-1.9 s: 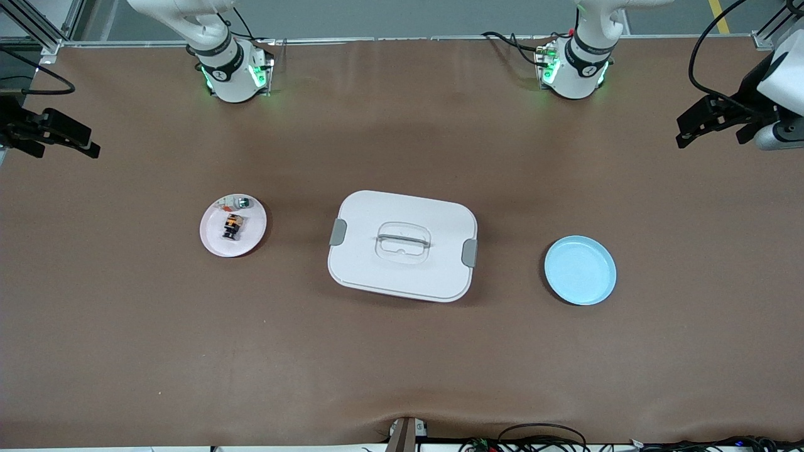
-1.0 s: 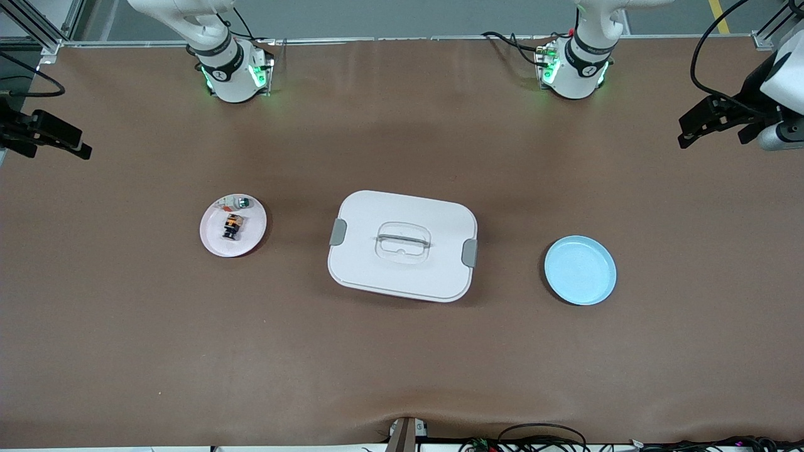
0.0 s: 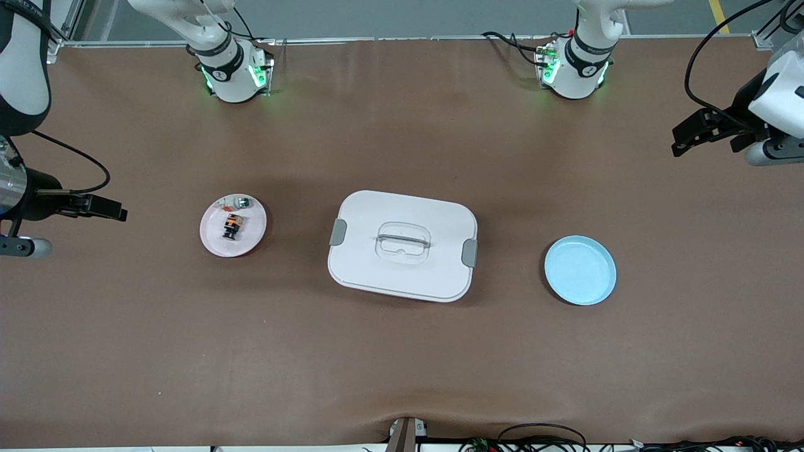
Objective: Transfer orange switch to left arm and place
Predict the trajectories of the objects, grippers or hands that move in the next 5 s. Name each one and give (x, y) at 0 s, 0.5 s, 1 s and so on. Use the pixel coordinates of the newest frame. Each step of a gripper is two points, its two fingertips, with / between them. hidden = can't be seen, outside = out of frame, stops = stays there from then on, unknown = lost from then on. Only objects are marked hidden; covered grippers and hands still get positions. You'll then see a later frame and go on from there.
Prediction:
robot's left gripper: (676, 152)/(730, 148) (675, 153)/(729, 149) (674, 154)/(727, 150) (674, 155)/(727, 151) (672, 155)/(726, 152) (671, 156)/(724, 152) (668, 156)/(721, 152) (664, 156)/(717, 153) (658, 155)/(710, 153) (657, 155)/(709, 153) (649, 155)/(700, 153)
robot's right gripper: (79, 213)/(123, 216) (86, 214)/(130, 210) (160, 245)/(193, 216) (197, 247)/(219, 212) (220, 245)/(232, 210) (225, 241)/(236, 207) (229, 238)/(239, 207) (216, 241)/(225, 210) stops

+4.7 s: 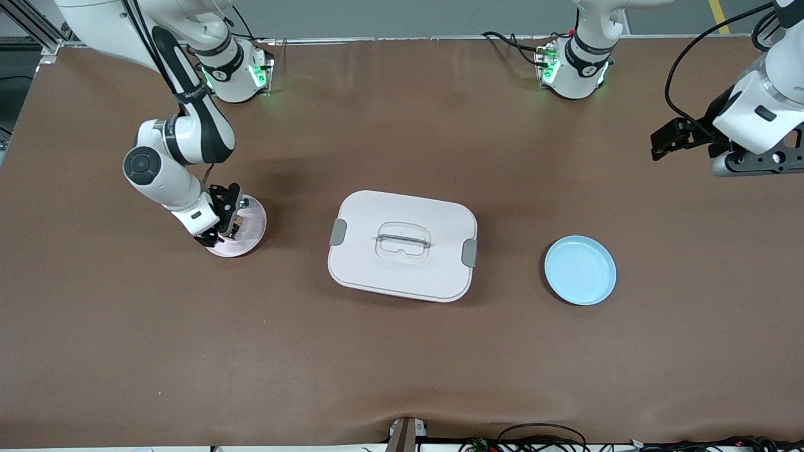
robot's right gripper: (220, 240)/(229, 210) (220, 242)/(229, 212) (221, 239)/(231, 209) (224, 238)/(233, 208) (224, 238)/(233, 208) (224, 238)/(233, 208) (224, 237)/(234, 207) (225, 236)/(234, 207) (226, 236)/(235, 206) (230, 235)/(239, 206) (237, 232)/(243, 210)

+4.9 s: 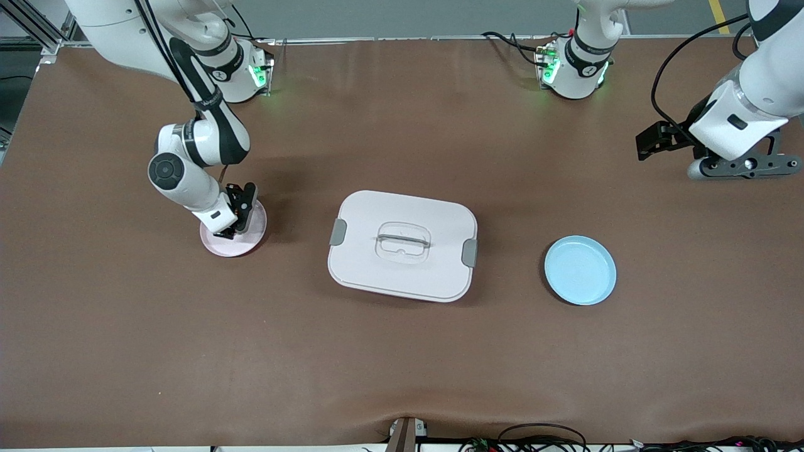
orange and black switch: hidden hidden hidden hidden (215, 219) (239, 206) (281, 192) (318, 185) (355, 195) (396, 216) (419, 226)
robot's left gripper: (642, 155)/(693, 154) (641, 155)/(692, 154) (641, 155)/(692, 154) (642, 155)/(692, 154) (643, 155)/(694, 153) (641, 152)/(693, 151) (565, 157)/(611, 162) (520, 178)/(558, 186) (461, 178)/(500, 182) (433, 188)/(470, 192) (421, 212)/(453, 214)
robot's right gripper: (237, 232)/(243, 210) (237, 232)/(243, 210) (231, 237)/(238, 215) (209, 248)/(220, 224) (195, 241)/(214, 222) (219, 217)/(243, 212) (267, 189)/(291, 197) (309, 176)/(327, 195) (355, 180)/(361, 209) (393, 207)/(391, 241) (420, 209)/(415, 244)

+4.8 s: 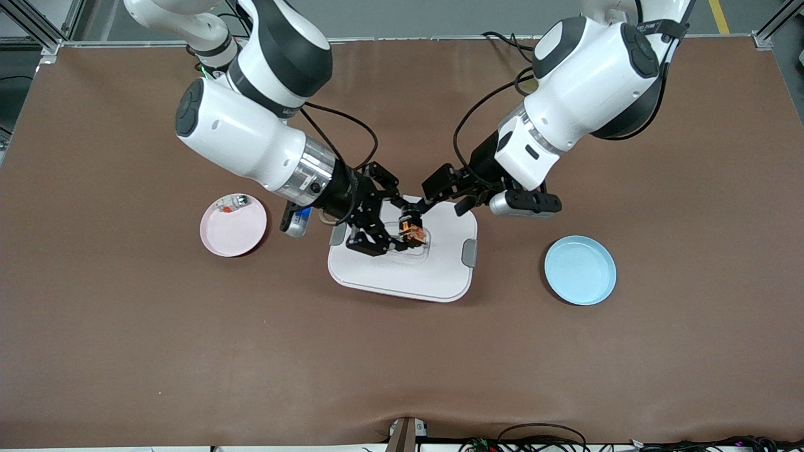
orange and black switch: (411, 227) (428, 223) (436, 222) (439, 224) (480, 232) (528, 236) (565, 236) (579, 243) (593, 249) (593, 254) (587, 261)
robot's left gripper: (422, 208)/(455, 210) (420, 211)/(453, 214) (418, 213)/(444, 216) (423, 217)/(439, 218) (453, 224)/(470, 226) (514, 228)/(531, 232) (570, 223)/(586, 231) (591, 227)/(604, 239) (597, 241)/(606, 255) (596, 247)/(602, 261) (589, 256)/(593, 269)
robot's right gripper: (411, 212)/(405, 247) (426, 204)/(423, 239) (433, 202)/(430, 236) (436, 203)/(432, 237) (439, 197)/(434, 242) (399, 194)/(412, 234) (285, 190)/(320, 214) (193, 204)/(237, 212) (109, 200)/(156, 203) (53, 195)/(103, 195) (37, 179)/(90, 179)

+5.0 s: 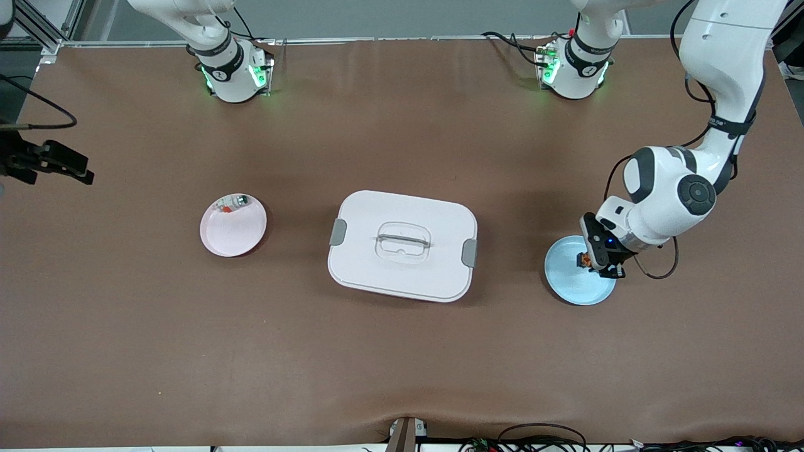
robot's left gripper: (589, 255)/(593, 269) (584, 260)/(588, 274) (581, 262)/(583, 275) (581, 259)/(585, 278) (586, 251)/(599, 282) (606, 225)/(634, 255) (623, 194)/(666, 210) (646, 175)/(695, 182) (670, 170)/(722, 173) (684, 168)/(738, 171) (685, 168)/(738, 168)
robot's right gripper: (38, 180)/(91, 180) (35, 166)/(86, 173) (44, 173)/(98, 178) (66, 178)/(116, 180) (42, 183)/(95, 178) (39, 180)/(93, 178) (44, 181)/(98, 179) (37, 182)/(91, 181) (27, 181)/(79, 181) stops

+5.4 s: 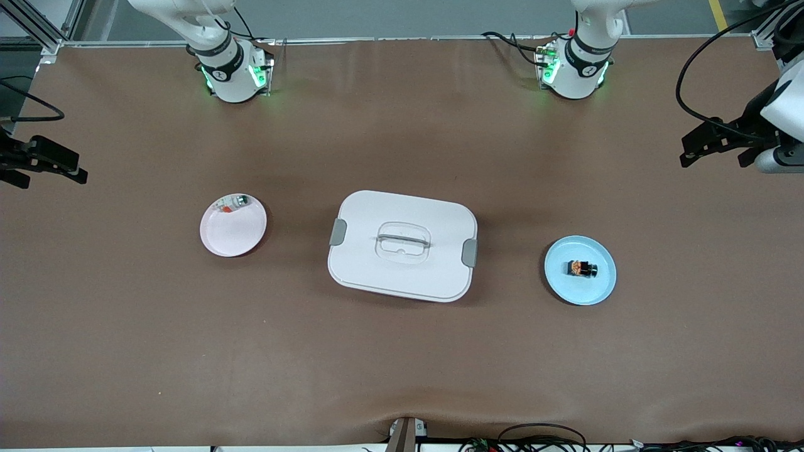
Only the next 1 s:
robot's left gripper: (684, 162)/(738, 162) (682, 146)/(736, 146) (675, 144)/(729, 144)

